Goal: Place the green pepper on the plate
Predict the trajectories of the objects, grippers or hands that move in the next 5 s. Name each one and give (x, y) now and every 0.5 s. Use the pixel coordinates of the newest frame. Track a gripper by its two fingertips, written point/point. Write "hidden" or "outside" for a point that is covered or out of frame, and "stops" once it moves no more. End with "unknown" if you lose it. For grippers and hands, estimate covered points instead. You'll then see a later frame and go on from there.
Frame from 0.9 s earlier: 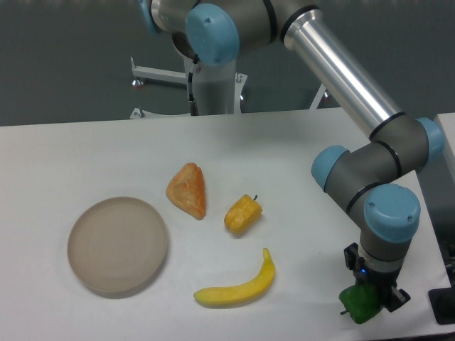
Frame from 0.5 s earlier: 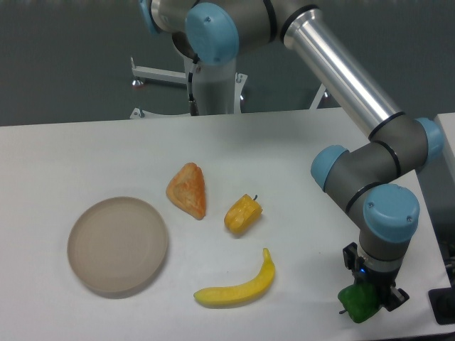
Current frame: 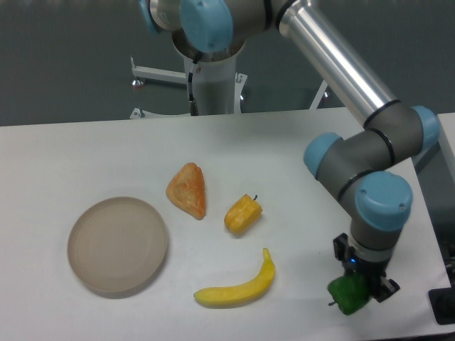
green pepper: (349, 293) (285, 275) (189, 245) (132, 251) (122, 252) (116, 252) (118, 250) (119, 249) (119, 248) (122, 247) (123, 247)
gripper: (368, 292)/(355, 279) (301, 273)/(288, 261) (204, 238)/(192, 228) (139, 246)/(125, 239) (130, 245)/(117, 238) (128, 245)/(116, 238) (129, 244)/(117, 237) (131, 243)/(119, 236) (132, 242)/(119, 235) (137, 243)/(114, 231) (148, 242)/(116, 223)

